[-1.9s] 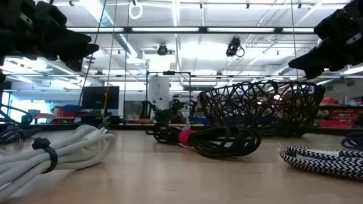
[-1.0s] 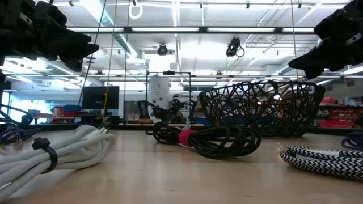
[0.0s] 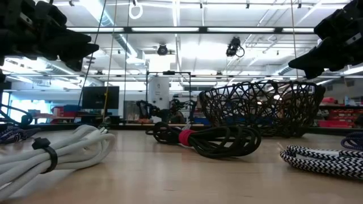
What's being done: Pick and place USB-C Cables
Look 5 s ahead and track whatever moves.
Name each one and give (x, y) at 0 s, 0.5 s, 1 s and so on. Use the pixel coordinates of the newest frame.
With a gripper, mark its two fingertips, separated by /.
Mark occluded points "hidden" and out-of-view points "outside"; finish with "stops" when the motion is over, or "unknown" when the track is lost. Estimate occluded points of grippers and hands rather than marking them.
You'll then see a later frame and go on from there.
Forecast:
robot's left gripper: (98, 48)/(91, 40) (100, 36)/(93, 25) (97, 12)/outside (97, 13)/outside outside outside outside outside stops
robot's right gripper: (291, 67)/(290, 67) (290, 67)/(289, 68) (286, 62)/(285, 61) (291, 6)/(290, 7) outside outside outside outside/(327, 7) outside outside outside

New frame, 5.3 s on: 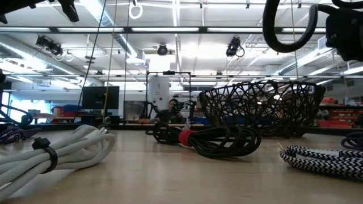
dark purple coiled cable: (356, 142) (355, 142) (349, 141) (324, 102) (290, 46) hidden hidden (239, 19) (246, 43) (253, 72) (258, 95)
robot's right gripper: outside outside outside outside (249, 15)/(251, 16) outside outside (249, 5)/(249, 6) (249, 49)/(249, 49) (273, 78)/(273, 78) (281, 107)/(280, 107)

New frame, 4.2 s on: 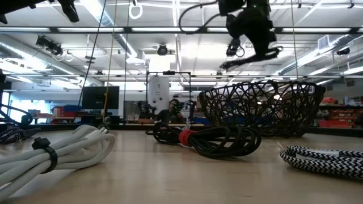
dark purple coiled cable: (251, 59) (255, 81) (259, 104) (262, 126) stops
robot's left gripper: outside outside outside outside outside outside outside (100, 24)/(96, 15) (85, 65)/(75, 51) (81, 109)/(65, 102) (128, 58)/(118, 51)
robot's right gripper: (262, 61)/(262, 62) (270, 91)/(270, 91) (281, 113)/(281, 113) (278, 117)/(276, 118) (241, 82)/(241, 86) outside/(199, 4) outside outside outside outside outside

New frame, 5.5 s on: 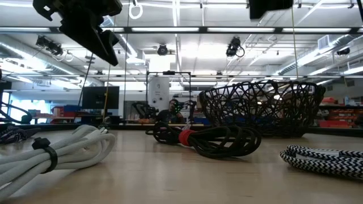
black cable with red strap: (206, 140) (206, 140) (203, 142) (197, 143) (190, 142) (187, 141) (187, 141) (187, 141) (180, 141) (181, 142) (199, 107)
robot's right gripper: (250, 3)/(254, 21) (218, 90)/(226, 98) (227, 133)/(235, 137) (219, 150)/(228, 154) (222, 152)/(222, 152) (219, 58)/(220, 58) (193, 52)/(204, 68) (196, 91)/(211, 106) (198, 124)/(213, 135) (190, 140)/(206, 150) (199, 146)/(200, 147)

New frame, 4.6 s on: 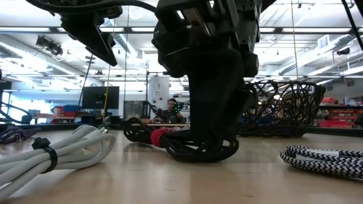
black cable with red strap: (182, 142) (203, 99) (224, 55) (235, 36) (249, 66) (268, 104) (262, 118) stops
robot's left gripper: (116, 65)/(109, 57) (116, 66)/(109, 58) (116, 65)/(109, 57) (118, 64)/(111, 56) (122, 62)/(118, 53) (124, 62)/(121, 55) (124, 63)/(122, 55) (129, 64)/(131, 57) (157, 70)/(161, 64) (157, 74)/(162, 67) (157, 74)/(162, 67)
robot's right gripper: (193, 141)/(206, 150) (203, 145)/(205, 145) (237, 39)/(238, 40) (259, 30)/(259, 30) (264, 57)/(264, 57) (287, 104)/(287, 105) (288, 119)/(288, 120) (263, 89)/(263, 91) (221, 18)/(223, 25) (264, 2)/(264, 13) outside

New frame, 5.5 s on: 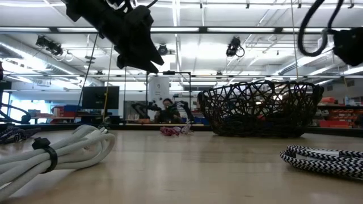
black coiled cable: hidden hidden hidden hidden hidden hidden hidden (256, 91) (252, 113) (251, 119) (251, 119)
robot's left gripper: (159, 72)/(164, 64) (162, 68)/(168, 59) (165, 65)/(171, 55) (165, 65)/(171, 55) (165, 65)/(171, 55) (166, 64)/(171, 54) (165, 64)/(172, 54) (165, 64)/(172, 54) (165, 64)/(172, 54) (165, 65)/(172, 54) (145, 68)/(145, 53)
robot's right gripper: outside outside outside outside outside (293, 29)/(293, 31) (258, 48)/(258, 49) (263, 84)/(263, 85) (259, 93)/(257, 96) (232, 56)/(232, 63) outside

